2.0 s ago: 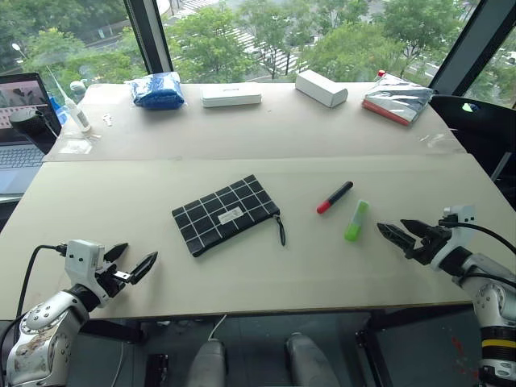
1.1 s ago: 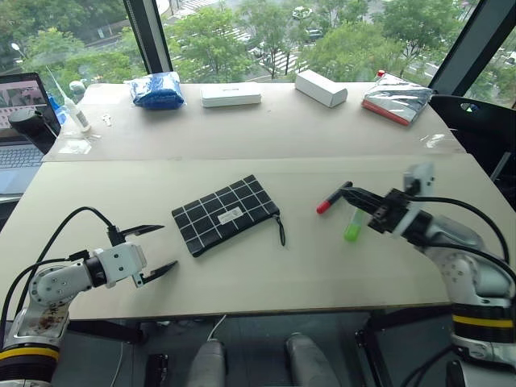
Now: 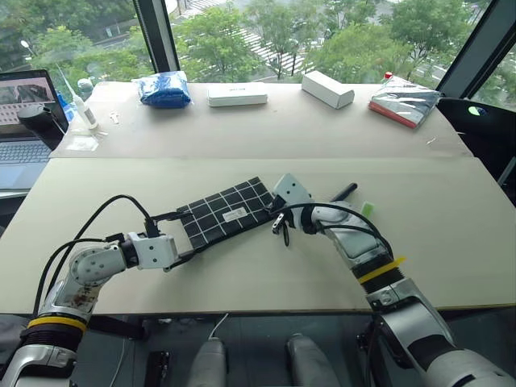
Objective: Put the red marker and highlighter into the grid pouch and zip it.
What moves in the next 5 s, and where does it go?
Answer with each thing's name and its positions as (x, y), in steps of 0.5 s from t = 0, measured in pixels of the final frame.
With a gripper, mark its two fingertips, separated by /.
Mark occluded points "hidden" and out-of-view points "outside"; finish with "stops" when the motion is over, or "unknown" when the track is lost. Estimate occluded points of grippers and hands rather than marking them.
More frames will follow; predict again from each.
black grid zipper pouch: (231, 215) (231, 215) (231, 215) (224, 209) (223, 193) (225, 194) (228, 193) (232, 193) (237, 193) stops
left gripper: (193, 213)/(202, 248) (210, 224)/(214, 244) (227, 235)/(225, 240) (223, 229)/(222, 234) (221, 202)/(219, 210) (223, 205)/(221, 211) (226, 202)/(223, 210) (228, 201)/(226, 208) (231, 199)/(229, 206) (232, 199)/(231, 206) (235, 201)/(233, 208)
right gripper: (267, 206)/(264, 208) (267, 206)/(264, 209) (268, 207)/(264, 210) (283, 181)/(265, 190) (282, 178)/(262, 189) (279, 173)/(259, 185) (277, 179)/(261, 190) (258, 191)/(250, 199) (240, 203)/(234, 213) (258, 199)/(250, 215) (300, 208)/(291, 219)

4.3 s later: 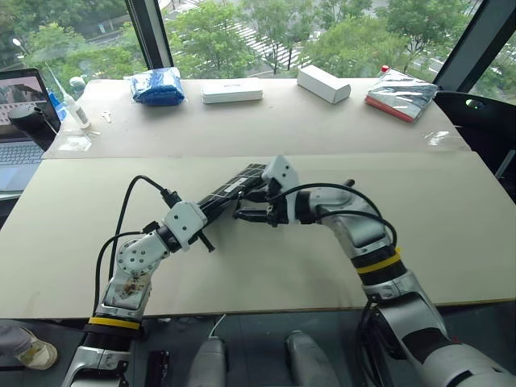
black grid zipper pouch: (239, 193) (240, 193) (240, 193) (240, 193) (241, 194) (241, 194) (240, 195) (243, 198) (245, 201) stops
green highlighter: hidden hidden hidden (356, 220) (341, 208) (326, 195) (310, 188) (297, 190) (284, 192) hidden hidden
left gripper: (231, 198)/(230, 205) (234, 200)/(232, 207) (236, 202)/(234, 209) (237, 204)/(235, 210) (236, 203)/(233, 210) (235, 203)/(232, 209) (234, 202)/(231, 209) (237, 204)/(234, 211) (239, 206)/(237, 213) stops
right gripper: (242, 196)/(234, 214) (283, 205)/(274, 218) (324, 213)/(315, 222) (356, 220)/(346, 225) (342, 206)/(334, 214) (329, 192)/(323, 202) (314, 181)/(310, 195) (299, 183)/(296, 196) (283, 185)/(282, 198) (287, 174)/(281, 187) (303, 151)/(292, 165)

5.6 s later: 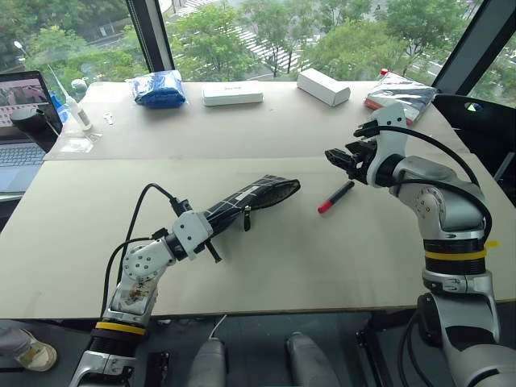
red-capped black marker: (335, 198) (335, 198) (335, 198) (335, 198) (340, 201) (346, 204) hidden (310, 174) (310, 185) (310, 196) (278, 202)
left gripper: (239, 209)/(237, 215) (246, 210)/(244, 216) (246, 211)/(244, 218) (245, 211)/(243, 218) (245, 211)/(243, 217) (245, 210)/(243, 217) (246, 210)/(243, 217) (247, 210)/(244, 217) (248, 210)/(245, 217) (248, 210)/(246, 217) (250, 207)/(248, 213)
right gripper: (345, 145)/(325, 152) (352, 177)/(338, 175) (343, 189)/(331, 197) (342, 191)/(331, 199) (346, 195)/(335, 202) (350, 198)/(339, 206) (330, 185)/(324, 193) (306, 168)/(304, 178) (308, 178)/(306, 189) (310, 189)/(308, 200) (275, 195)/(274, 206)

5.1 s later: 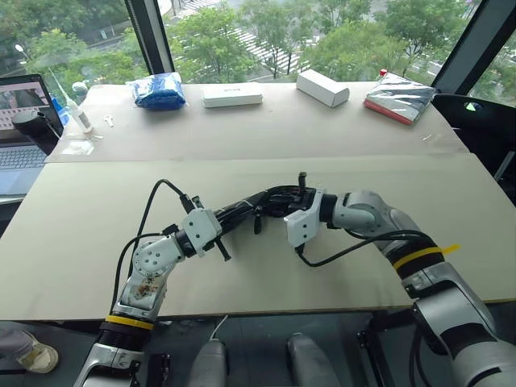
black grid zipper pouch: (254, 207) (255, 205) (260, 204) (260, 204) (258, 203) (256, 202) (261, 204) (267, 211) (274, 218) (276, 222) (273, 225)
left gripper: (251, 206)/(248, 212) (250, 207)/(248, 214) (251, 210)/(248, 216) (252, 210)/(250, 217) (251, 210)/(249, 216) (250, 211)/(247, 217) (253, 215)/(250, 221) (256, 221)/(253, 227) (259, 228)/(257, 233) (248, 219)/(250, 231) (221, 199)/(233, 224)
right gripper: (266, 197)/(265, 207) (292, 184)/(287, 206) (310, 193)/(300, 211) (268, 218)/(256, 232) (254, 217)/(247, 227) (280, 208)/(278, 211) (324, 191)/(320, 196) (339, 203)/(333, 214) (354, 215)/(345, 232) (360, 221)/(349, 239) (357, 223)/(347, 241)

